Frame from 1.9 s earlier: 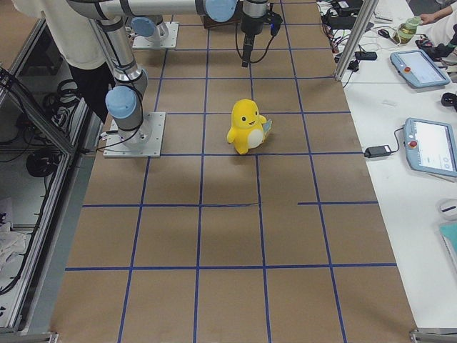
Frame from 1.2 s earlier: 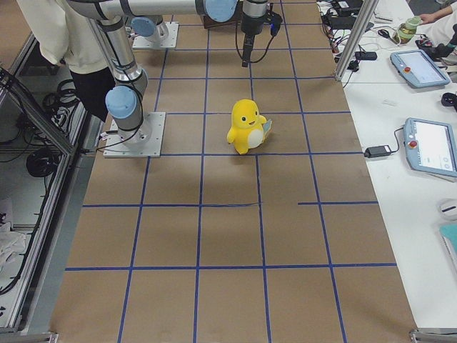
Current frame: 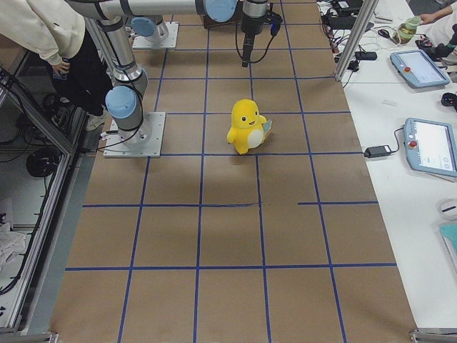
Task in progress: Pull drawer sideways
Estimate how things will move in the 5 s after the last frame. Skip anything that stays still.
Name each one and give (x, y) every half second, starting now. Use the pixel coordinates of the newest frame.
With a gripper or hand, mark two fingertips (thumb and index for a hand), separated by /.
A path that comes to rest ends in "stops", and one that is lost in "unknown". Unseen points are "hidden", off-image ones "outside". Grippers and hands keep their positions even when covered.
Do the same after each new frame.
human hand on the left: (69, 64)/(69, 69) (69, 66)/(69, 70) (69, 68)/(69, 72) (69, 67)/(69, 72) (69, 67)/(69, 71) (69, 67)/(69, 71) (69, 67)/(69, 71) (70, 67)/(70, 71) (71, 66)/(70, 70) (57, 78)/(56, 83) (38, 94)/(36, 101)
robot's left gripper: outside outside outside/(232, 8) outside/(219, 15) outside/(222, 14) outside/(229, 10) outside/(234, 8) outside/(233, 6) outside/(233, 3) outside outside

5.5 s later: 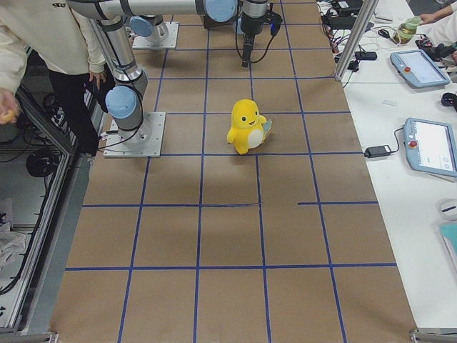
human hand on the left: (19, 111)/(15, 119) (86, 122)/(85, 129) (87, 132)/(86, 139) (85, 140)/(80, 149) (70, 163)/(62, 172) (36, 205)/(28, 213) (19, 227)/(11, 234) outside outside outside outside
robot's left gripper: outside outside/(235, 0) outside/(236, 2) outside/(236, 3) (238, 1)/(236, 5) stops

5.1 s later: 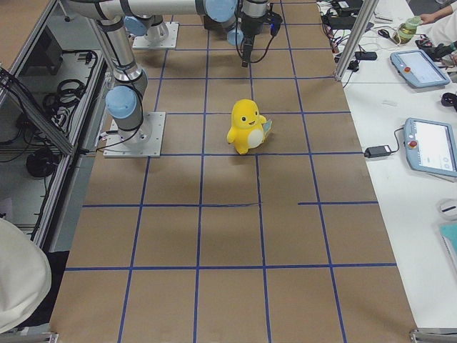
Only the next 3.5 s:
robot's left gripper: (241, 3)/(239, 7) (242, 3)/(240, 7) (242, 4)/(240, 7) (242, 5)/(240, 8) (243, 1)/(237, 14) outside/(237, 15) outside outside

